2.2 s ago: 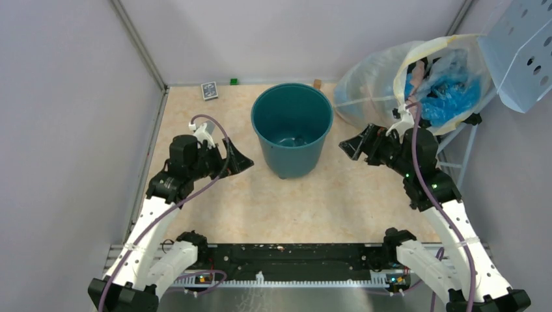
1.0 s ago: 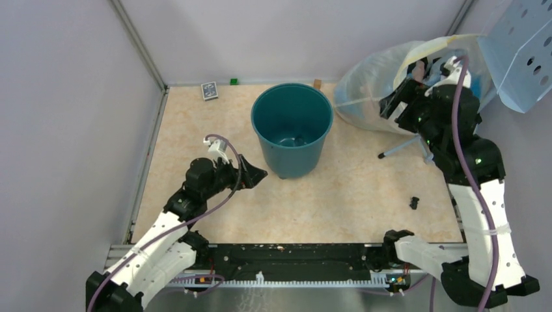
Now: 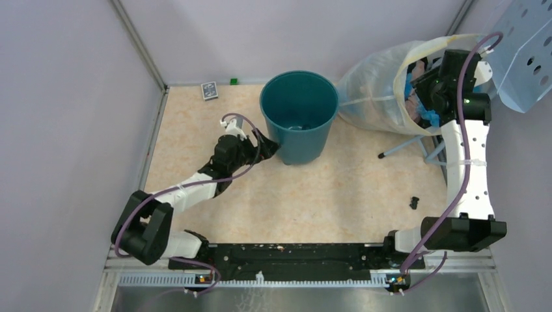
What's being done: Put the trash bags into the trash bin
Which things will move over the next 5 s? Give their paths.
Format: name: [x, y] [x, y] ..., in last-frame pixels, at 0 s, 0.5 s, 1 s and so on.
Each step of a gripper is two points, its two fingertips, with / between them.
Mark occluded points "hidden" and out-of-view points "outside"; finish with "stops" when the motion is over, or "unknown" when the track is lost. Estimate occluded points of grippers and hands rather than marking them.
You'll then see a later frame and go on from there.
teal trash bin: [299, 116] [302, 112] [304, 108] stops
blue plastic trash bag: [411, 87] [416, 83] [420, 79] [402, 83] [338, 107] [308, 190] [287, 198] [288, 198] [287, 198] [288, 195] [291, 192]
robot's left gripper: [263, 150]/[279, 144] [248, 122]/[261, 112] [244, 133]/[257, 125] [247, 145]/[259, 135] [273, 147]/[285, 142] [270, 164]/[283, 161] [272, 185]/[283, 185] [265, 201]/[278, 199] [268, 197]/[277, 195] [272, 190]/[272, 190] [265, 188]/[265, 188]
robot's right gripper: [415, 83]/[421, 93] [406, 76]/[412, 91] [411, 77]/[411, 77] [446, 33]/[446, 33] [344, 85]/[344, 85] [300, 163]/[320, 160] [326, 194]/[336, 192] [299, 200]/[310, 195] [291, 199]/[299, 195] [297, 194]/[297, 194] [318, 190]/[318, 190]

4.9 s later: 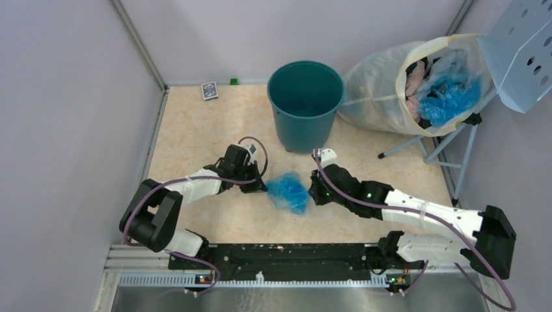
blue plastic trash bag: [288, 192] [299, 191] [304, 183] [301, 184] [302, 185] [298, 184] [295, 183] [300, 176] [302, 171] [293, 171] [291, 171]
robot's left gripper: [267, 189]/[267, 189] [260, 189]/[260, 189] [254, 174]/[254, 174] [264, 173]/[264, 173] [266, 174]/[266, 174] [259, 171]/[259, 171] [258, 173]/[258, 173] [242, 176]/[242, 176] [240, 175]/[240, 175] [259, 169]/[271, 170] [266, 150]/[277, 161]
robot's right gripper: [309, 191]/[309, 191] [339, 191]/[339, 191] [352, 190]/[352, 190] [312, 183]/[326, 179] [307, 183]/[323, 177] [314, 199]/[329, 193] [316, 204]/[318, 203] [345, 172]/[345, 172] [352, 172]/[352, 172] [329, 172]/[329, 172] [328, 175]/[328, 175]

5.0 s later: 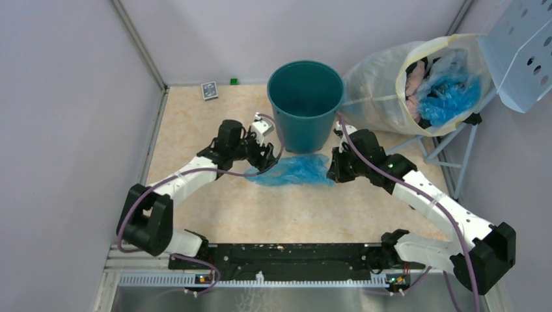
blue plastic trash bag: [292, 171] [291, 171] [290, 171] [276, 173] [264, 177] [265, 181] [272, 185] [289, 187] [301, 188] [300, 183] [299, 177]
robot's left gripper: [267, 150]/[277, 161] [283, 162]/[283, 164] [280, 164]/[280, 164] [274, 150]/[274, 150] [262, 160]/[262, 160] [260, 162]/[260, 162] [259, 158]/[259, 158] [239, 155]/[239, 155] [240, 163]/[240, 163] [257, 151]/[257, 151] [249, 145]/[249, 145]
robot's right gripper: [328, 175]/[328, 175] [327, 176]/[327, 176] [329, 170]/[329, 170] [313, 152]/[331, 149] [297, 168]/[310, 176] [272, 179]/[283, 186] [279, 188]/[281, 189] [330, 196]/[330, 196] [353, 199]/[357, 201] [326, 182]/[332, 182] [337, 182]/[349, 182]

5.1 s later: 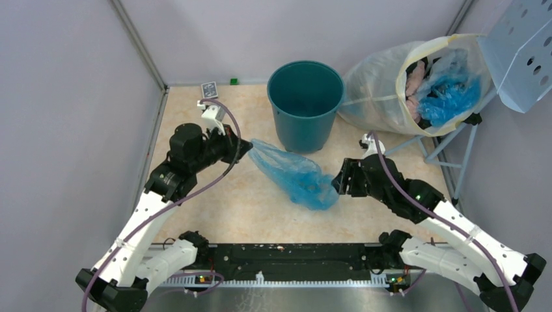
blue plastic trash bag: [298, 177] [296, 179] [297, 186] [293, 195] [293, 195] [296, 192] [298, 189] [299, 187] [290, 187] [282, 192] [281, 185]
robot's left gripper: [252, 144]/[252, 144] [266, 156]/[266, 156] [261, 195]/[261, 195] [239, 193]/[239, 193] [237, 179]/[237, 179] [237, 173]/[237, 173] [248, 167]/[248, 167] [251, 161]/[251, 161] [245, 166]/[245, 166] [246, 164]/[246, 164] [246, 159]/[246, 159]
robot's right gripper: [333, 181]/[347, 181] [319, 170]/[333, 171] [315, 196]/[326, 197] [320, 194]/[332, 193] [332, 171]/[343, 175] [323, 194]/[330, 197] [306, 170]/[309, 171] [310, 166]/[313, 166] [329, 187]/[342, 193] [299, 195]/[306, 197] [298, 180]/[303, 181]

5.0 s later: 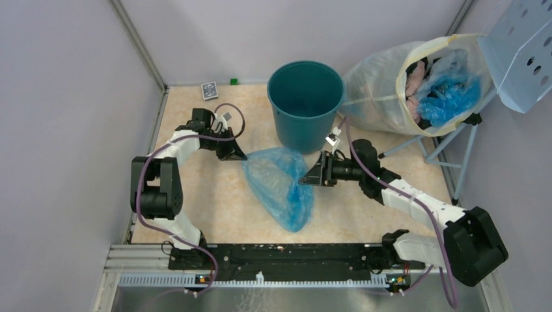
blue plastic trash bag: [281, 184] [285, 179] [293, 177] [294, 179] [311, 184] [324, 189] [308, 194] [296, 203] [299, 207] [302, 203] [297, 195]
robot's left gripper: [247, 158]/[247, 158] [246, 155]/[246, 155] [244, 151]/[244, 151] [255, 145]/[255, 145] [237, 150]/[237, 150] [250, 157]/[257, 156] [274, 150]/[284, 160] [297, 163]/[302, 175] [308, 179]/[310, 189] [310, 182]/[310, 182] [306, 170]/[306, 170]
robot's right gripper: [299, 180]/[303, 181] [303, 161]/[303, 161] [328, 158]/[328, 158] [305, 184]/[305, 184] [357, 168]/[357, 168] [353, 156]/[353, 156] [322, 167]/[322, 167] [315, 172]/[315, 172] [315, 172]/[315, 172] [316, 171]/[321, 165] [316, 191]/[330, 178]

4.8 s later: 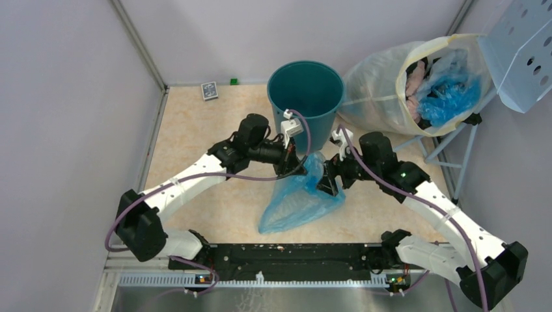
blue plastic trash bag: [301, 197] [292, 191] [288, 178] [284, 178] [304, 169] [314, 180] [314, 187] [314, 189] [314, 192] [315, 183] [310, 176]
robot's left gripper: [307, 173]/[307, 173] [305, 167]/[305, 167] [302, 147]/[302, 147] [295, 150]/[295, 150] [292, 147]/[292, 147] [267, 159]/[267, 159] [277, 158]/[277, 158] [285, 164]/[285, 164] [295, 158]/[295, 158] [303, 140]/[303, 140] [301, 131]/[301, 131]
robot's right gripper: [316, 185]/[330, 172] [317, 185]/[332, 177] [309, 172]/[322, 169] [303, 164]/[317, 162] [334, 155]/[334, 155] [377, 165]/[378, 165] [346, 169]/[352, 168] [312, 190]/[312, 190] [307, 184]/[307, 184] [299, 196]/[299, 196] [296, 198]/[296, 198]

